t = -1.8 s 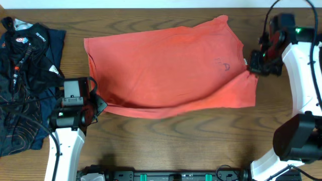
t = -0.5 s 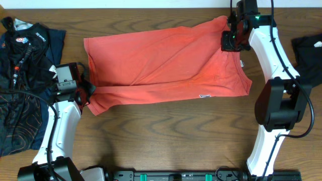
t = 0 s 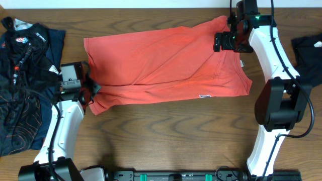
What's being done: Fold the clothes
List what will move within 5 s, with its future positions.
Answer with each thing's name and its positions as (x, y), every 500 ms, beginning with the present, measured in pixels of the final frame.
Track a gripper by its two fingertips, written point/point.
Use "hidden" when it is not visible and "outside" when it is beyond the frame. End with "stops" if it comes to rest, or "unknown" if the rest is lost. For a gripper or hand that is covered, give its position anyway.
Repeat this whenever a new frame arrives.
robot's left gripper: (86, 93)/(93, 84) (85, 74)/(91, 68) (90, 64)/(97, 59) (91, 57)/(98, 52) (97, 56)/(99, 55) (93, 60)/(94, 60) (99, 101)/(106, 97) (104, 111)/(111, 107) (105, 111)/(114, 105) (105, 109)/(114, 102) (109, 105)/(109, 105)
robot's right gripper: (214, 48)/(236, 49) (222, 45)/(247, 44) (221, 40)/(246, 38) (214, 43)/(236, 40) (208, 44)/(230, 38) (223, 37)/(233, 35) (216, 61)/(223, 61) (213, 81)/(213, 81) (217, 89)/(217, 89) (214, 90)/(214, 90) (213, 93)/(213, 93)

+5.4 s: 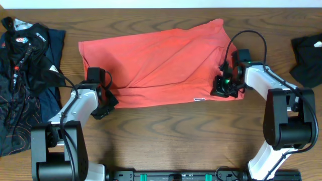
coral red t-shirt: (164, 68) (162, 69) (163, 69) (164, 68) (164, 68) (164, 68) (166, 72) (169, 83) (170, 93) (171, 100) (174, 103)
robot's left gripper: (108, 111)/(109, 110) (110, 110)/(110, 109) (111, 107)/(111, 106) (111, 107)/(111, 106) (111, 107)/(111, 106) (111, 107)/(111, 106) (111, 111)/(112, 111) (114, 120)/(115, 119) (124, 141)/(125, 141) (122, 146)/(122, 146) (121, 145)/(122, 145)
robot's right gripper: (211, 95)/(211, 95) (196, 87)/(208, 94) (225, 92)/(225, 92) (227, 94)/(243, 100) (225, 88)/(241, 93) (230, 96)/(230, 96) (232, 102)/(232, 102) (236, 114)/(236, 114) (233, 130)/(233, 130) (234, 135)/(234, 135) (253, 130)/(253, 130)

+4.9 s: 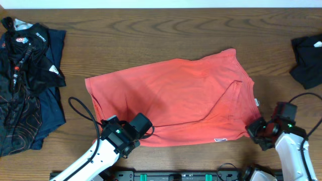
robot's left gripper: (121, 146)/(122, 145) (121, 146)/(122, 145) (114, 150)/(130, 140) (118, 134)/(130, 127) (120, 134)/(130, 126) (120, 140)/(130, 130) (112, 139)/(121, 128) (116, 136)/(117, 135) (117, 123)/(118, 123) (111, 109)/(111, 108) (110, 102)/(116, 96)
robot's right gripper: (250, 132)/(250, 132) (256, 129)/(256, 129) (250, 122)/(264, 140) (256, 99)/(278, 115) (240, 101)/(262, 111) (237, 102)/(260, 111) (237, 102)/(260, 111) (237, 103)/(260, 111) (237, 103)/(259, 111) (237, 103)/(260, 111) (239, 102)/(257, 108)

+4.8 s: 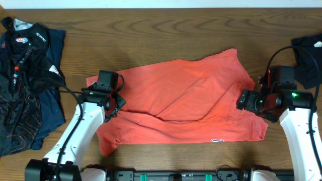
robot's left gripper: (108, 112)/(117, 103) (104, 83)/(109, 79) (96, 91)/(101, 86) (83, 81)/(89, 75) (90, 82)/(96, 76) (90, 82)/(96, 76) (96, 84)/(96, 84) (96, 84)/(96, 84) (95, 83)/(96, 83) (96, 84)/(96, 84) (93, 81)/(94, 81)
robot's right gripper: (237, 103)/(259, 111) (238, 89)/(255, 93) (222, 60)/(242, 59) (228, 48)/(251, 46) (238, 48)/(262, 47) (234, 50)/(257, 48) (242, 50)/(250, 49) (225, 60)/(244, 59) (212, 53)/(228, 51) (224, 51)/(224, 51) (234, 47)/(234, 47)

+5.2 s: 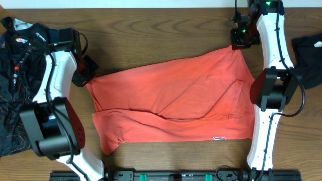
coral red t-shirt: (178, 101) (180, 103) (181, 105) (181, 107) (183, 112) (186, 116) (187, 118) stops
robot's left gripper: (92, 79)/(92, 78) (104, 84)/(104, 83) (98, 88)/(98, 87) (97, 84)/(98, 84) (107, 103)/(108, 103) (104, 119)/(105, 118) (99, 120)/(100, 120) (103, 135)/(103, 135) (105, 139)/(106, 139) (101, 139)/(108, 131) (104, 123)/(112, 115)
robot's right gripper: (234, 48)/(234, 48) (236, 56)/(236, 56) (236, 58)/(236, 58) (242, 54)/(242, 54) (237, 85)/(237, 85) (247, 84)/(247, 84) (261, 89)/(261, 89) (255, 103)/(255, 103) (261, 108)/(261, 108) (257, 103)/(269, 116) (272, 74)/(289, 88)

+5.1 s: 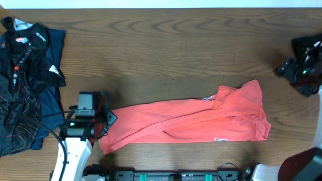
coral red t-shirt: (188, 120) (188, 120) (188, 120) (185, 117) (180, 112) (175, 108) (174, 108) (174, 108) (176, 109) (178, 109) (181, 110)
robot's left gripper: (104, 126)/(112, 117) (100, 132)/(108, 119) (102, 130)/(109, 119) (106, 109)/(106, 109) (98, 86)/(98, 85) (93, 90)/(103, 75) (83, 97)/(93, 82) (103, 88)/(105, 85) (109, 90)/(109, 90) (99, 86)/(100, 86) (127, 88)/(127, 88)
robot's right gripper: (275, 69)/(293, 81) (256, 68)/(276, 75) (243, 67)/(264, 72) (242, 67)/(261, 71) (235, 68)/(253, 71) (231, 71)/(250, 74) (230, 72)/(249, 74) (229, 72)/(248, 74) (230, 73)/(247, 75) (230, 74)/(247, 76) (230, 76)/(247, 78)

